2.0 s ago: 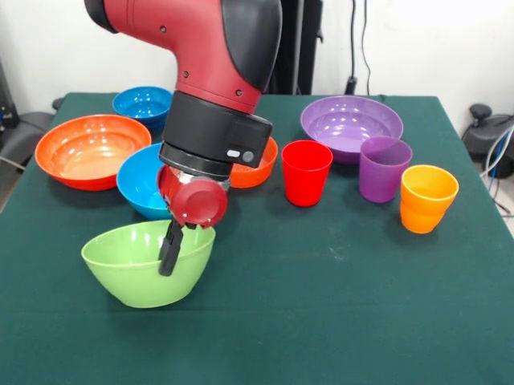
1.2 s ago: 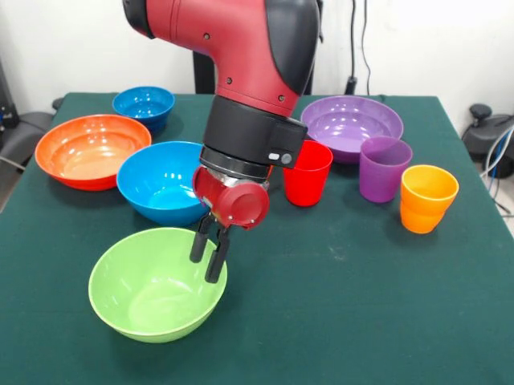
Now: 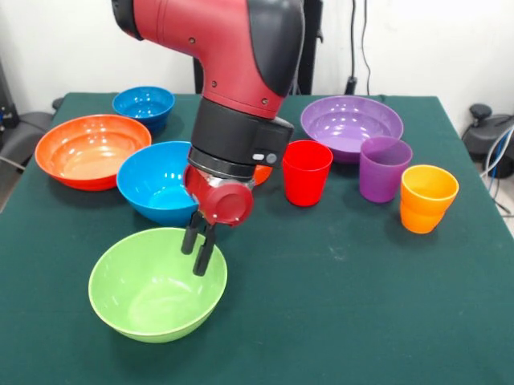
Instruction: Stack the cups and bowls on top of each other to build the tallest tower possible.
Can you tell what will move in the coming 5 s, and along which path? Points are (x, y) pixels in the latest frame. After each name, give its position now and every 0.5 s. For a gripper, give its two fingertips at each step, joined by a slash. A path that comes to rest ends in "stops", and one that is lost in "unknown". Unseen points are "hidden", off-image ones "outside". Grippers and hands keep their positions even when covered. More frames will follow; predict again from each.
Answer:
large light blue bowl: (172, 183) (172, 183) (172, 183) (172, 183) (172, 183) (172, 183) (170, 186) (165, 192) stops
gripper: (194, 268)/(185, 252) (173, 242)/(168, 226) (173, 214)/(170, 199) (197, 208)/(194, 193) (210, 209)/(207, 194) (214, 210)/(212, 195) (228, 209)/(225, 194) (247, 205)/(242, 188) (256, 202)/(248, 186) (250, 191)/(242, 174) (238, 179)/(231, 161)

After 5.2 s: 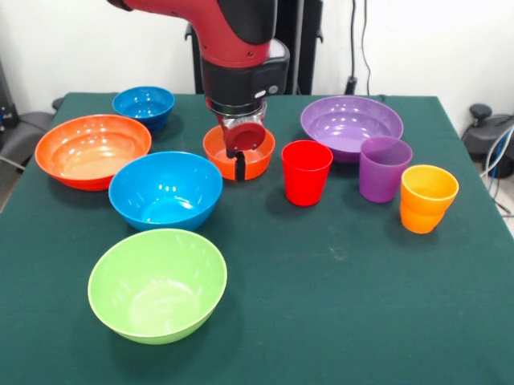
gripper: (237, 177)/(230, 159) (241, 177)/(234, 159) (242, 176)/(235, 158) (230, 168)/(223, 151) (213, 154)/(204, 137) (216, 143)/(206, 127) (231, 143)/(221, 127) (232, 146)/(221, 131) (222, 136)/(212, 121) (218, 129)/(208, 114) (213, 121)/(202, 106)

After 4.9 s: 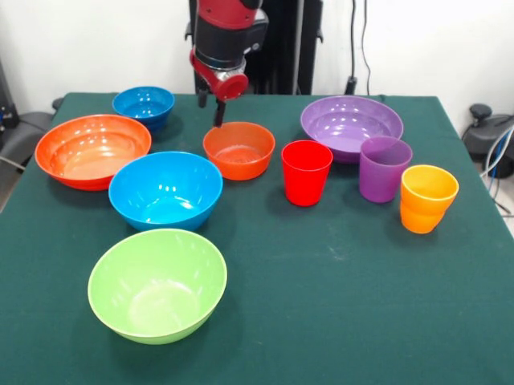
small dark blue bowl: (144, 109) (144, 109) (144, 109) (144, 109) (148, 107) (147, 108) (142, 110) (141, 110) (134, 111) stops
wide orange bowl: (93, 152) (93, 152) (93, 152) (93, 152) (93, 152) (93, 153) (92, 153) (92, 153) (88, 156) (84, 159) (82, 160)
gripper: (214, 122)/(203, 107) (207, 114)/(196, 100) (192, 109)/(180, 96) (180, 105)/(169, 92) (193, 109)/(181, 96) (195, 109)/(183, 97) (190, 107)/(179, 95) (175, 105)/(164, 92) (163, 104)/(154, 92) (163, 103)/(154, 91) (167, 106)/(157, 94)

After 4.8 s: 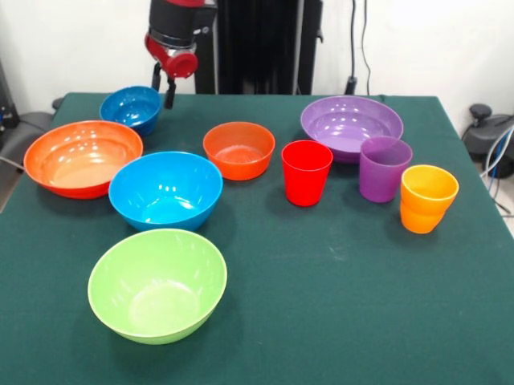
gripper: (166, 105)/(156, 93) (167, 107)/(158, 95) (166, 105)/(157, 94) (168, 106)/(160, 95) (170, 109)/(162, 97) (176, 106)/(169, 94) (183, 100)/(177, 88) (193, 99)/(185, 88) (190, 94)/(181, 83) (182, 90)/(172, 79) (181, 87)/(170, 77)

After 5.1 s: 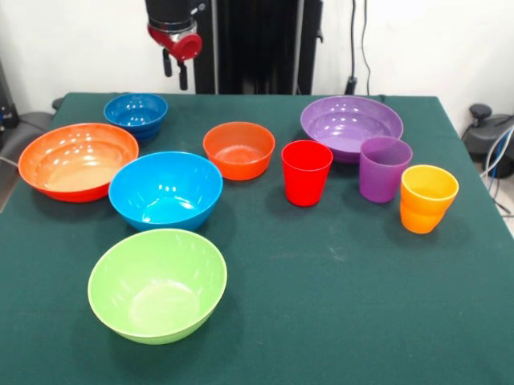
gripper: (182, 87)/(171, 76) (181, 90)/(169, 80) (179, 100)/(166, 91) (177, 95)/(165, 86) (178, 92)/(166, 83) (178, 92)/(166, 82) (177, 92)/(165, 82) (169, 93)/(157, 83) (157, 94)/(144, 85) (152, 95)/(139, 86) (151, 94)/(137, 85)

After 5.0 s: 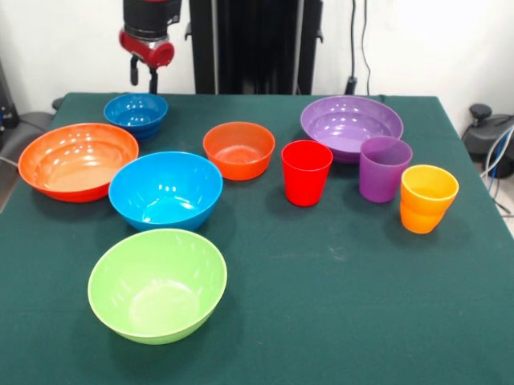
gripper: (151, 94)/(137, 85) (136, 95)/(125, 86) (122, 85)/(113, 75) (124, 82)/(116, 73) (124, 81)/(116, 70) (126, 87)/(117, 77) (129, 98)/(118, 88) (147, 107)/(133, 97) (155, 108)/(141, 98) (155, 106)/(141, 96) (151, 105)/(138, 95)

